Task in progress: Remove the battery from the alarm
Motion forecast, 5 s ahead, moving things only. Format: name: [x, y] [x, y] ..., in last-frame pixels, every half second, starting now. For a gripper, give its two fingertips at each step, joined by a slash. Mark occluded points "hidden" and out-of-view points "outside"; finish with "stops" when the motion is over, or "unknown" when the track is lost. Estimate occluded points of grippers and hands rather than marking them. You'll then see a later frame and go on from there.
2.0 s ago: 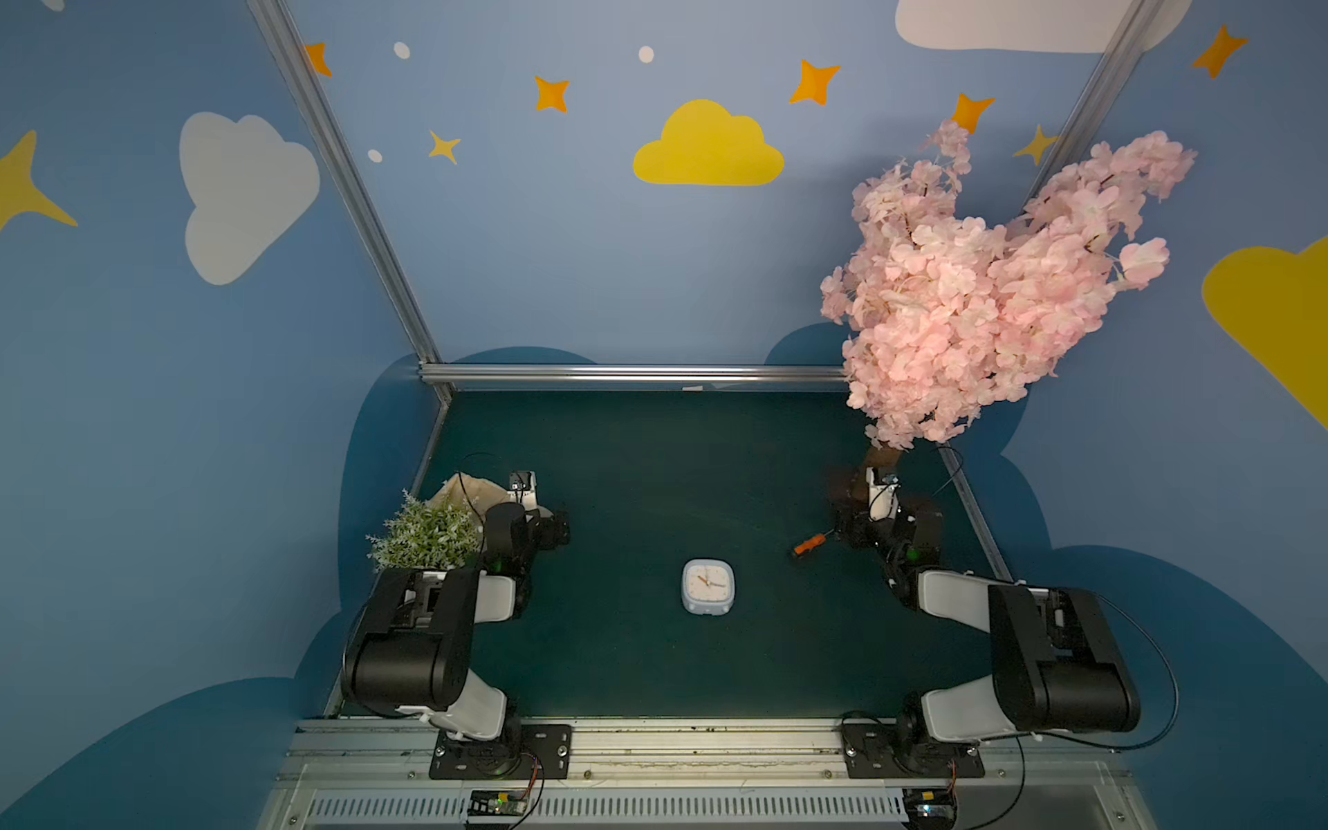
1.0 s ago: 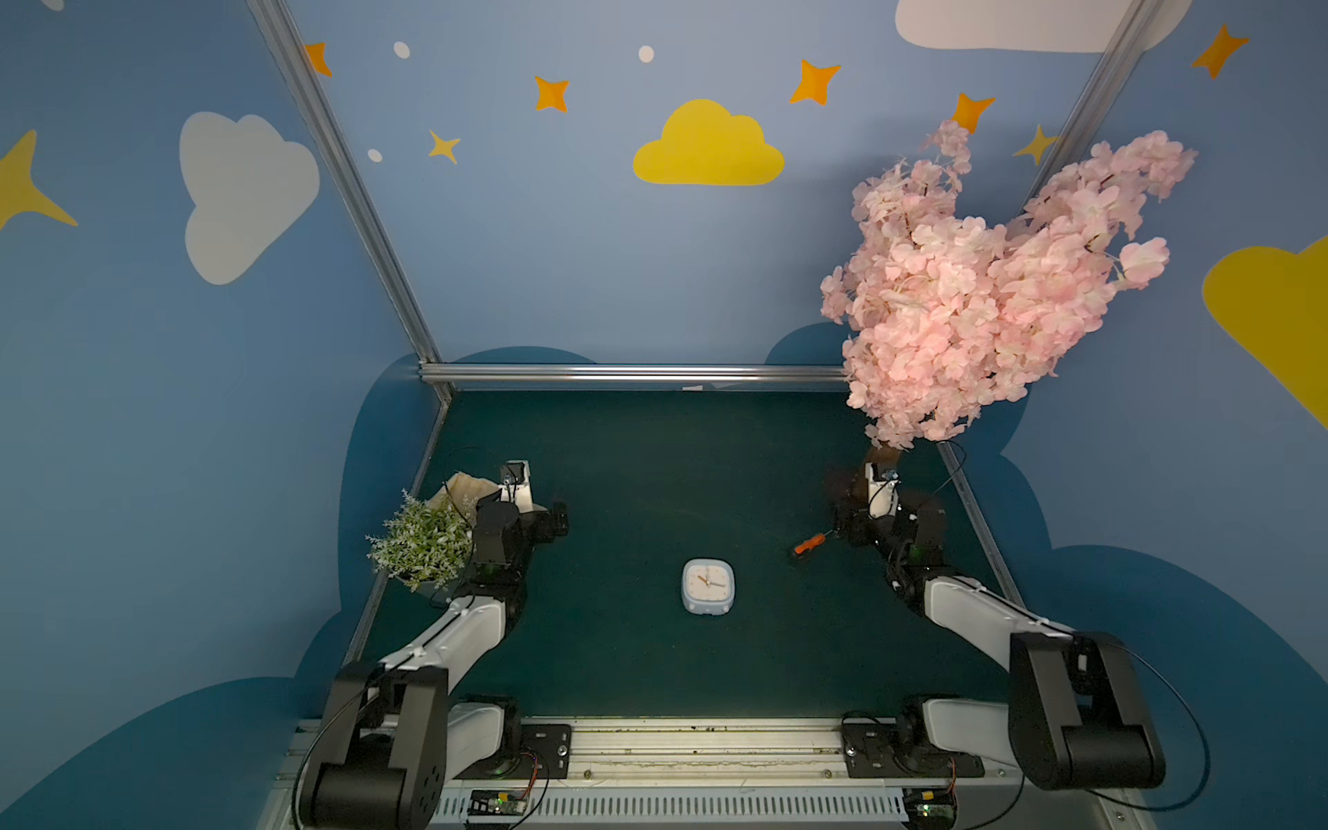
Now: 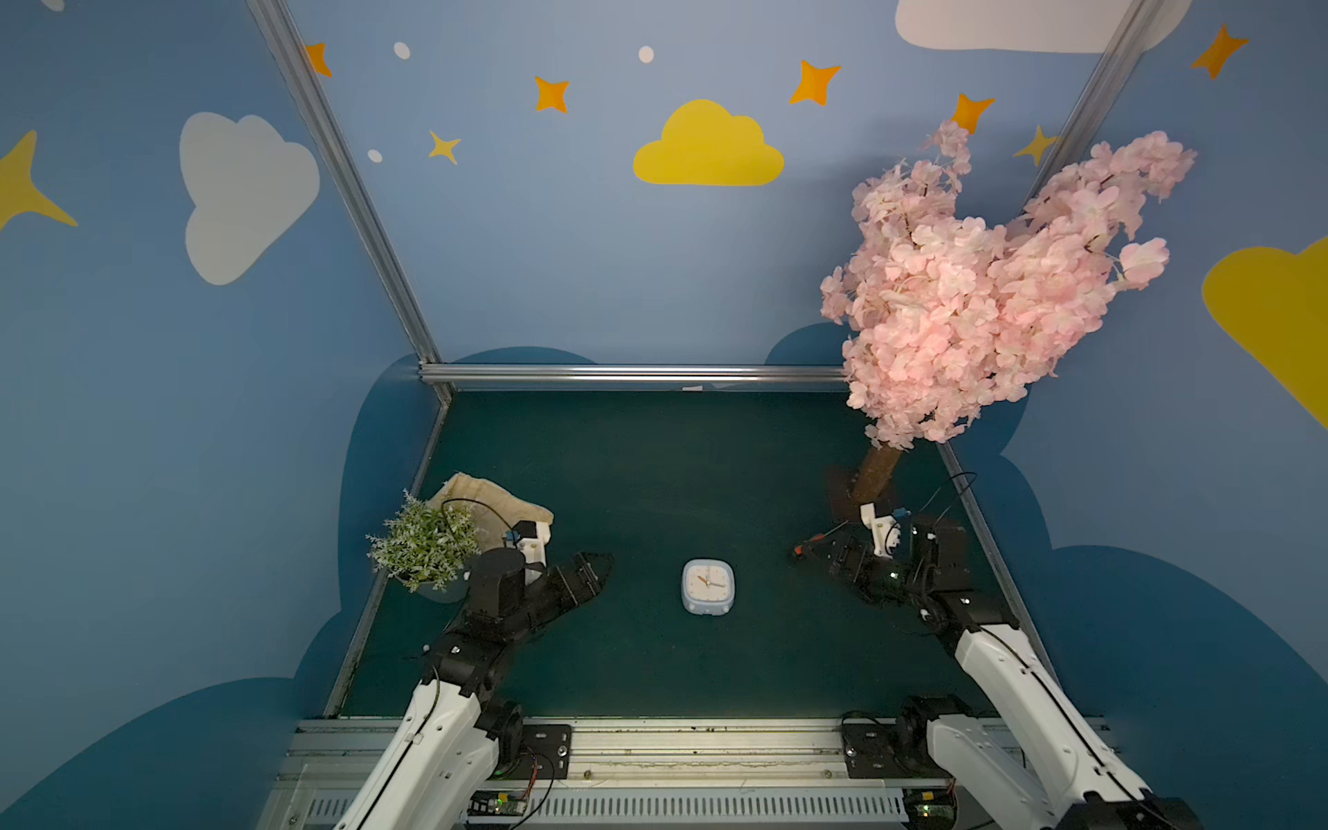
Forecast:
light blue alarm clock: [708, 585] [708, 585] [709, 585] [710, 578] [714, 565] [696, 541] [676, 551] [670, 556] [664, 539] [678, 562] [694, 588]
light blue battery cover: hidden hidden hidden hidden hidden hidden [687, 546] [681, 550] [674, 544] [691, 564] [707, 590]
left gripper: [606, 554]/[610, 566] [668, 581]/[672, 601] [697, 581]/[691, 594] [693, 575]/[689, 588] [674, 553]/[677, 570] [667, 517]/[643, 549] [668, 520]/[645, 565] [672, 535]/[656, 562] [666, 523]/[654, 546] [683, 546]/[672, 562] [700, 574]/[688, 587]
right gripper: [830, 554]/[834, 571] [770, 579]/[772, 600] [720, 590]/[733, 602] [706, 581]/[722, 594] [711, 571]/[724, 586] [696, 547]/[709, 558] [674, 557]/[690, 554] [652, 564]/[705, 550] [691, 544]/[699, 585] [753, 552]/[759, 583] [768, 539]/[774, 568]

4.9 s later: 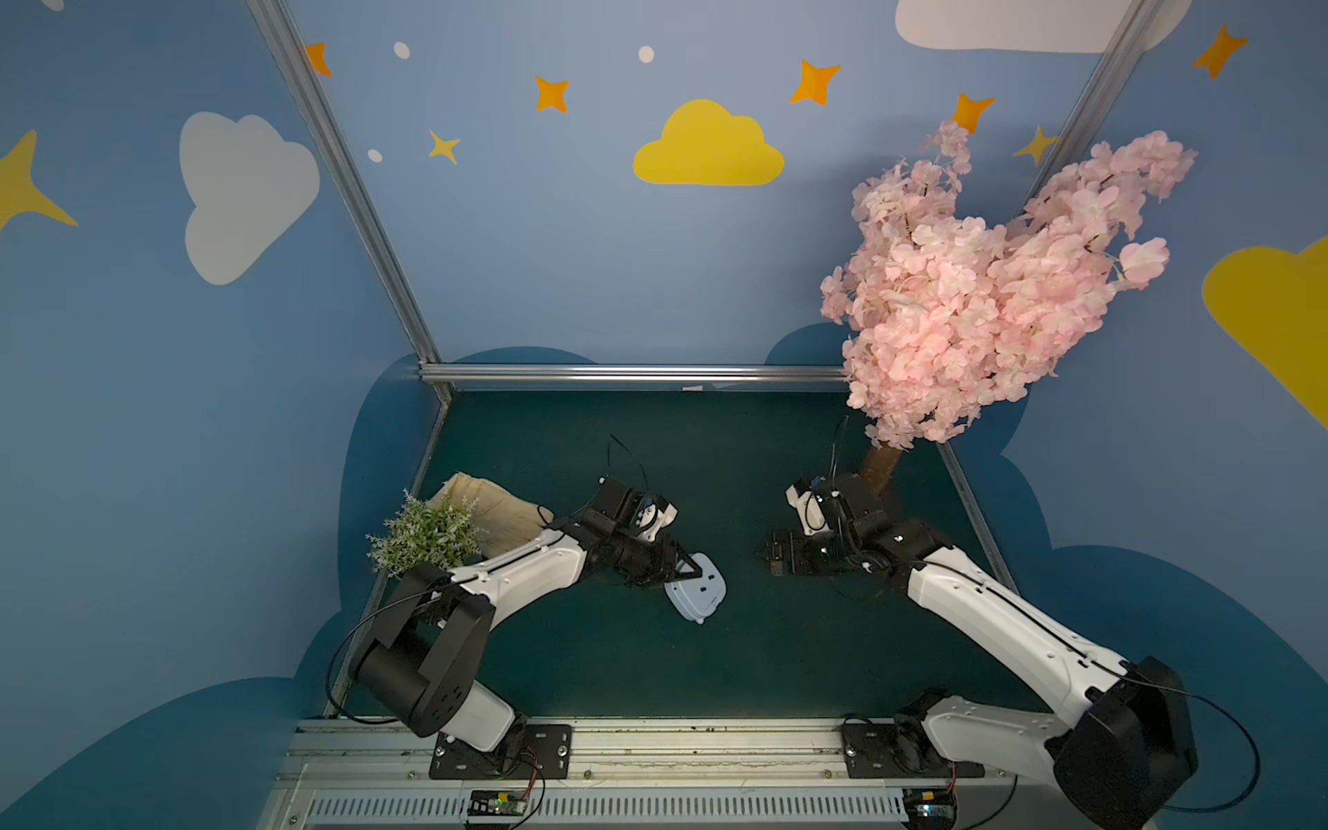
light blue alarm clock: [695, 587] [691, 591] [668, 597] [659, 601] [658, 602] [658, 602] [658, 602] [675, 602] [689, 602] stops
light blue battery cover: [708, 589] [704, 591] [681, 596] [671, 598] [670, 598] [670, 598] [670, 598] [688, 598] [701, 598] stops
left gripper: [701, 573]/[689, 585] [696, 578]/[683, 592] [671, 579]/[662, 596] [650, 574]/[646, 595] [647, 569]/[644, 592] [652, 572]/[647, 594] [658, 580]/[649, 598] [670, 588]/[660, 602] stops
right gripper: [766, 542]/[772, 571] [779, 531]/[781, 556] [783, 537]/[814, 556] [787, 542]/[821, 555] [787, 538]/[808, 543] [784, 535]/[803, 537] [770, 545]/[786, 551] [742, 565]/[752, 572] [707, 584]/[715, 590] [695, 590]/[703, 596] [691, 591]/[699, 598]

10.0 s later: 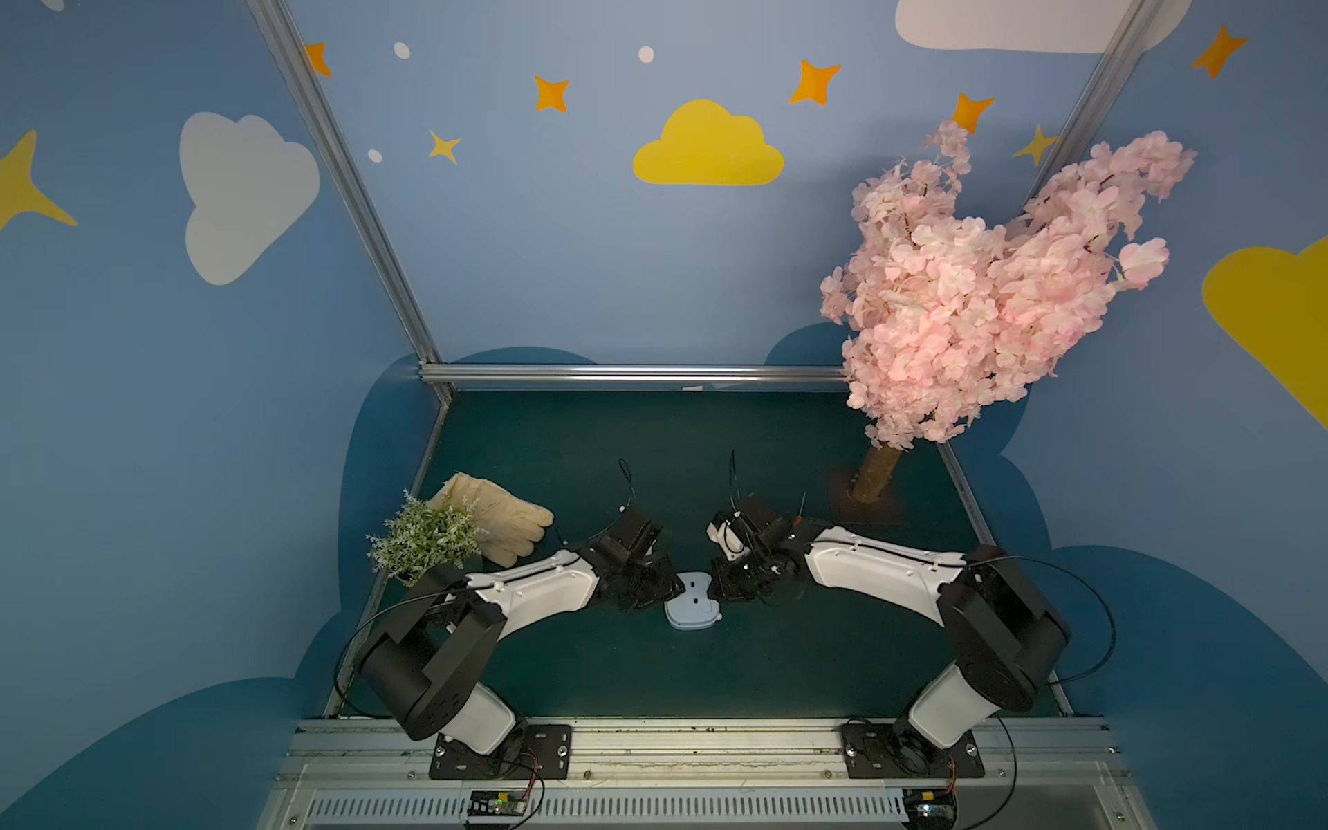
light blue battery cover: [705, 596] [705, 596] [721, 596] [722, 596] [722, 596] [722, 593] [722, 591] [749, 587] [780, 604] stops
right gripper: [710, 593]/[718, 600] [708, 591]/[718, 598] [708, 584]/[718, 592] [709, 591]/[719, 598] [708, 596]/[719, 602] [703, 598]/[718, 602] [705, 596]/[718, 600] [733, 589]/[751, 591] [768, 591]/[786, 595] [780, 542]/[797, 550] [780, 540]/[793, 544]

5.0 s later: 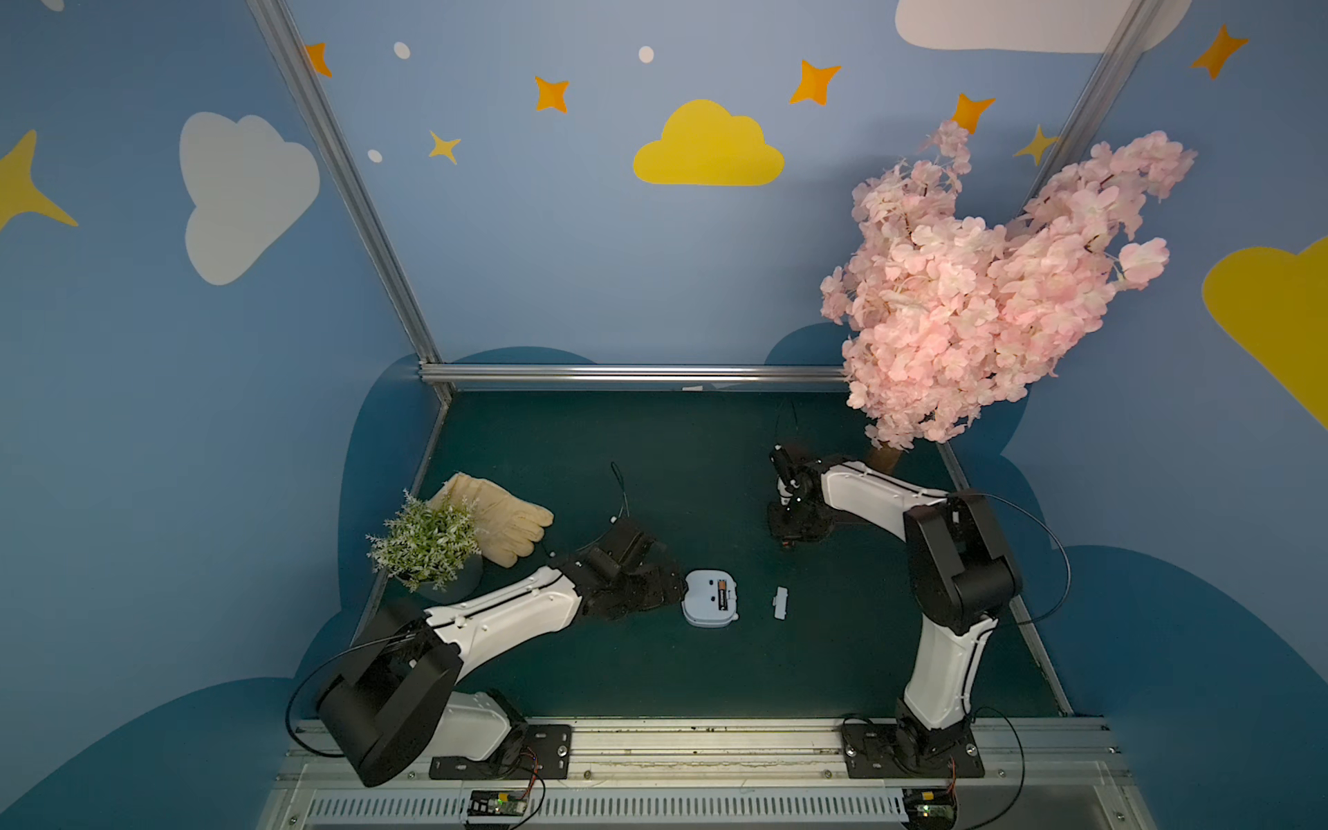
orange-handled screwdriver: [791, 527] [730, 530] [694, 560] [687, 576] [684, 568] [679, 556] [669, 548] [660, 546] [720, 547] [758, 566] [759, 580]
left gripper: [687, 583]/[683, 600] [684, 550]/[683, 565] [679, 539]/[680, 554] [670, 545]/[669, 554] [658, 546]/[656, 553] [646, 545]/[644, 553] [635, 543]/[634, 551] [622, 537]/[630, 563] [605, 546]/[610, 565] [636, 556]/[639, 572] [663, 570]/[665, 587]
right gripper: [780, 539]/[793, 544] [737, 547]/[746, 559] [705, 579]/[715, 594] [696, 596]/[708, 611] [692, 599]/[713, 619] [688, 596]/[720, 626] [684, 559]/[711, 605] [676, 547]/[692, 565] [732, 545]/[742, 554] [767, 562]/[775, 572] [767, 573]/[774, 583]

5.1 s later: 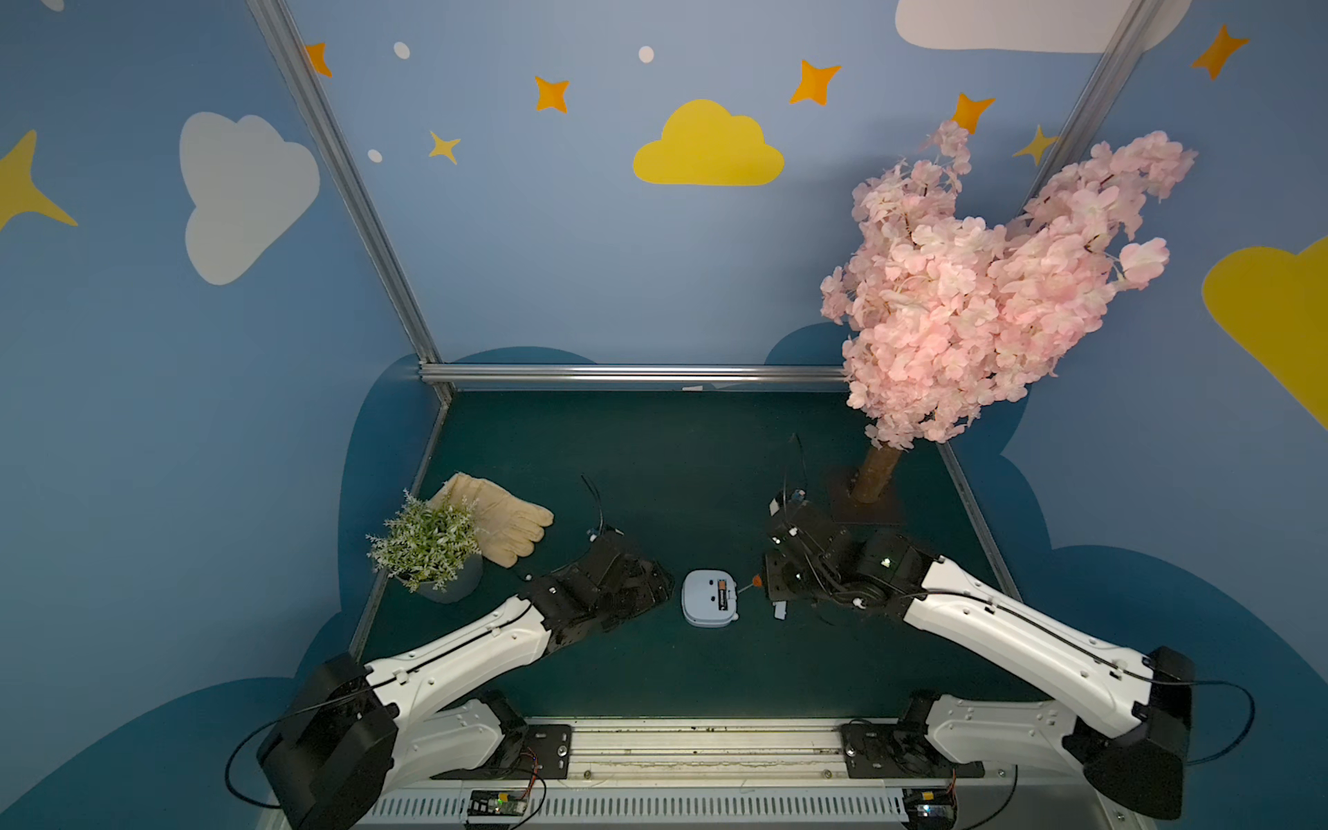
orange-handled screwdriver: [757, 583] [750, 587] [737, 577] [706, 553] [746, 581] [759, 589] [755, 587] hidden [770, 593] stops
left gripper: [668, 575]/[670, 591] [695, 585]/[689, 602] [700, 589]/[693, 605] [701, 587]/[693, 604] stops
right gripper: [766, 575]/[772, 585] [752, 581]/[759, 589] [737, 580]/[744, 588] [707, 576]/[715, 584] [753, 584]/[761, 592] [762, 585]/[770, 594] [750, 584]/[759, 593] [730, 593]/[738, 601] [774, 592]/[779, 602] [779, 585]/[785, 596] [768, 583]/[774, 593]

